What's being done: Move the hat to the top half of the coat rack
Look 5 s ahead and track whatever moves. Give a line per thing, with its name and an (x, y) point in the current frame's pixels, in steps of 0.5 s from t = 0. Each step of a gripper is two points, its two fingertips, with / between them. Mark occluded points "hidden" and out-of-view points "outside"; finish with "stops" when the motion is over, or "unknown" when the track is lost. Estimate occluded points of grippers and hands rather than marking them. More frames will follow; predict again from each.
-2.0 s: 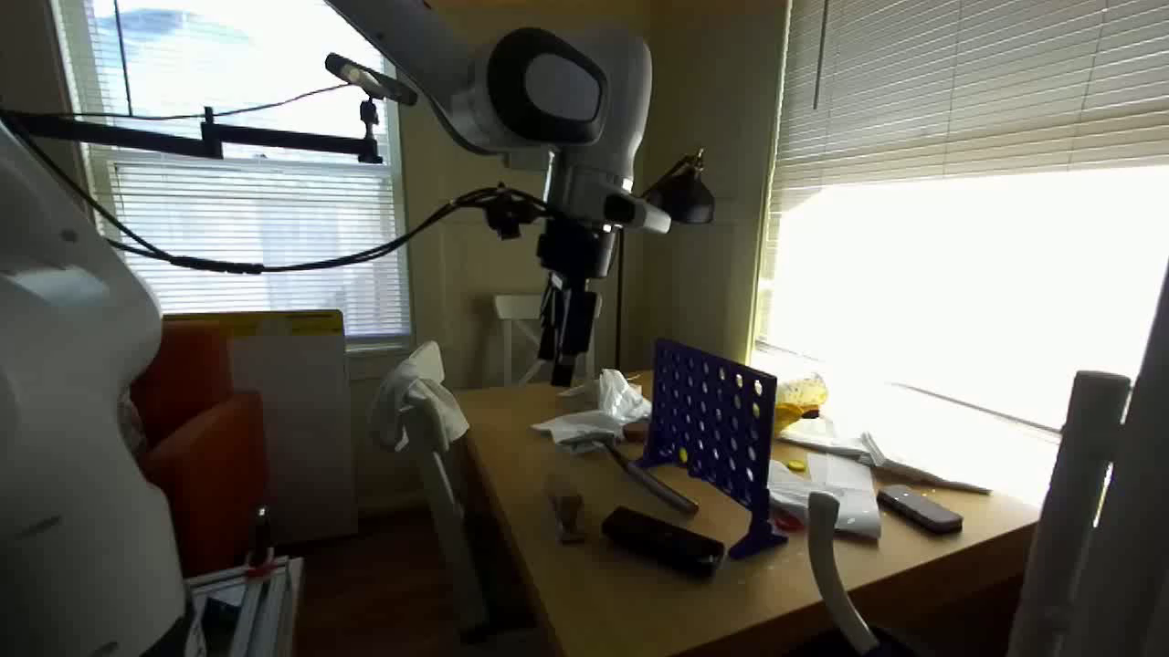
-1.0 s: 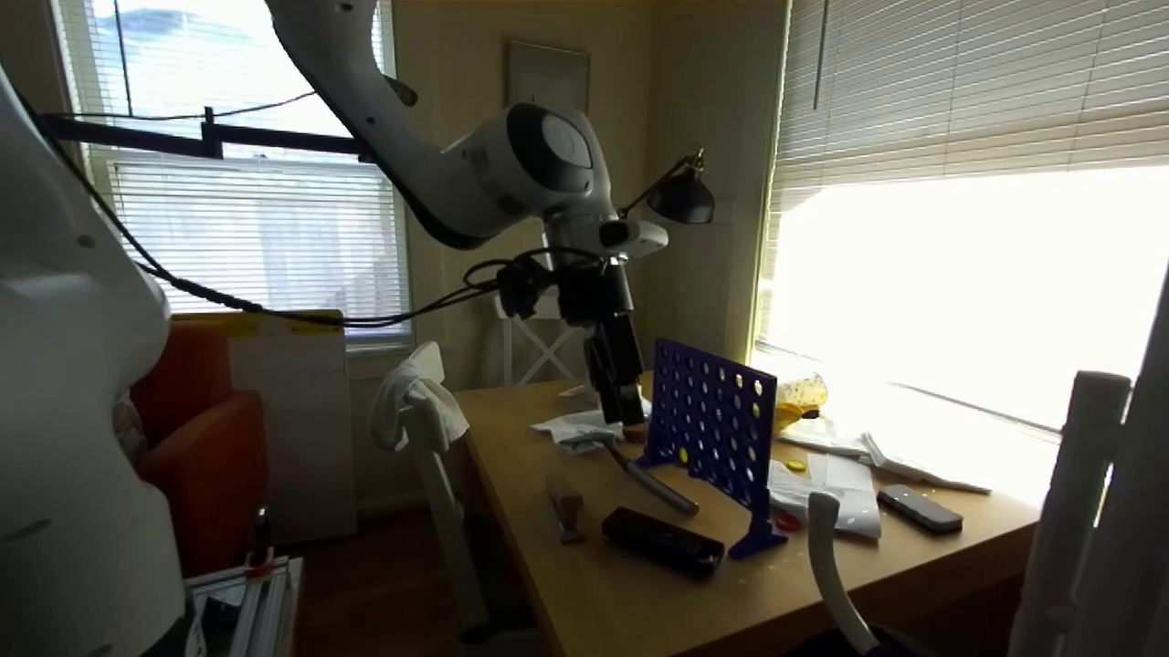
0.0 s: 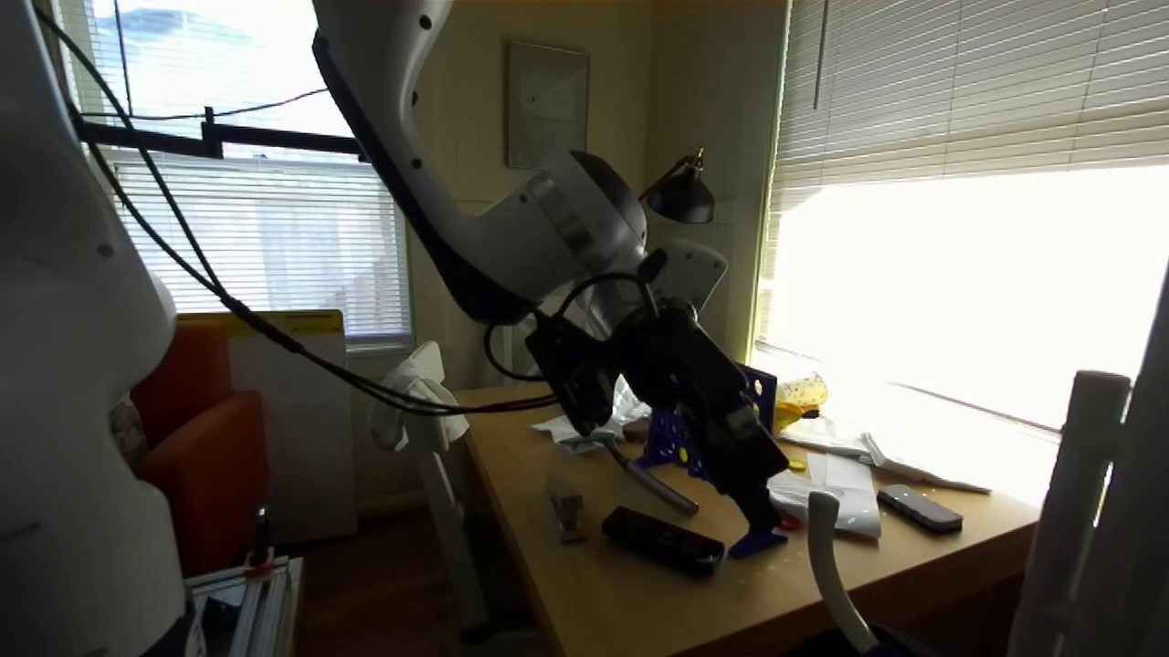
dark baseball cap: (862, 646) (862, 646) (862, 646) (862, 646) (862, 646) (862, 646) (862, 646) (861, 644) (850, 633) (819, 611) (798, 602)
black robot gripper: (782, 473)/(767, 527) (792, 531)/(773, 590) (811, 584)/(804, 655) (825, 618)/(807, 655) (838, 648)/(814, 655) (849, 655)/(824, 655) (847, 655)/(830, 655) (843, 655)/(836, 655) (845, 643)/(837, 645) (841, 593)/(832, 602) (824, 569)/(815, 576)

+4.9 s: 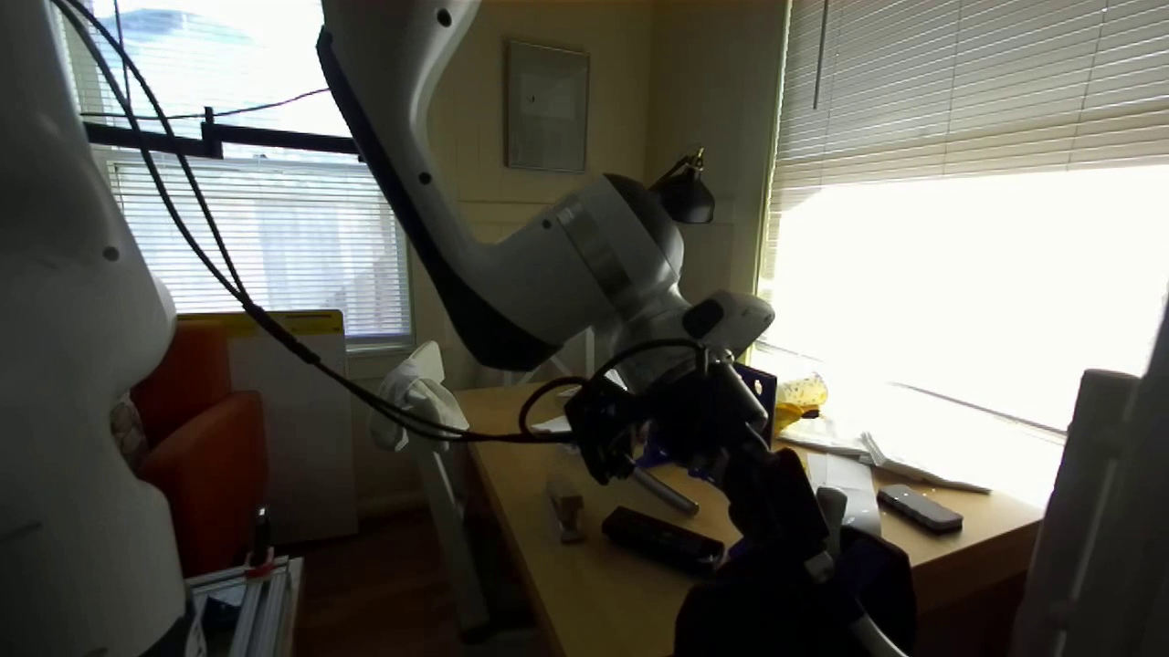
dark baseball cap: (800, 602) (783, 602) (776, 594) (771, 556) (769, 476) (770, 379) (771, 283) (780, 162) (787, 62) (798, 40) (810, 45)
black robot gripper: (827, 569)/(818, 577) (803, 566)/(793, 572) (785, 530)/(774, 534) (779, 454)/(768, 457) (784, 350)/(774, 354) (793, 239)/(785, 245) (802, 128)/(795, 135) outside outside outside outside

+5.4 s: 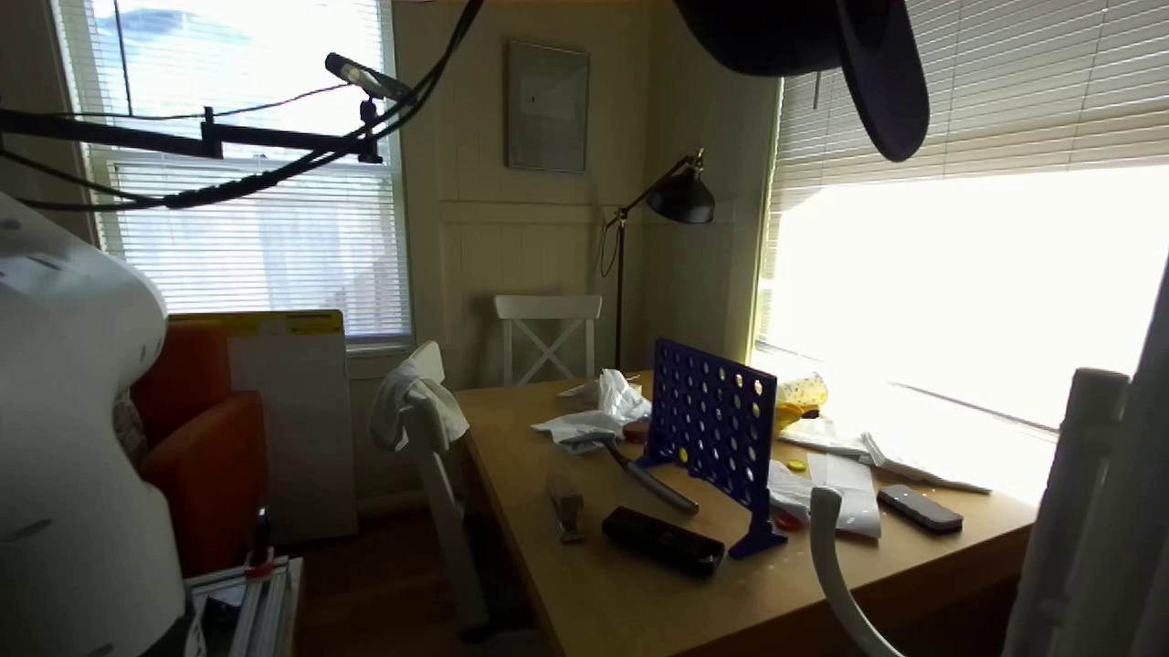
dark baseball cap: (820, 49) (854, 58) (879, 64) (887, 66) (886, 66) (885, 68) (902, 80) (930, 70) (914, 73) (908, 72) (919, 68)

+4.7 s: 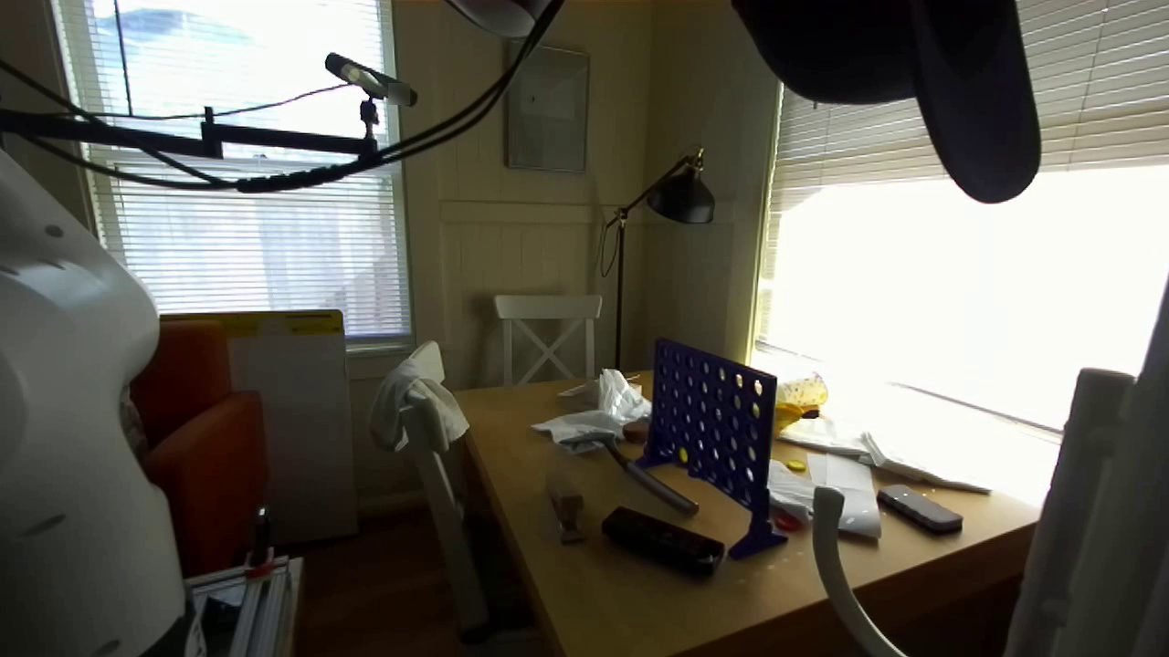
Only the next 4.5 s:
dark baseball cap: (906, 71) (931, 66) (926, 64) (911, 76) (893, 86) (941, 121) (974, 179) stops

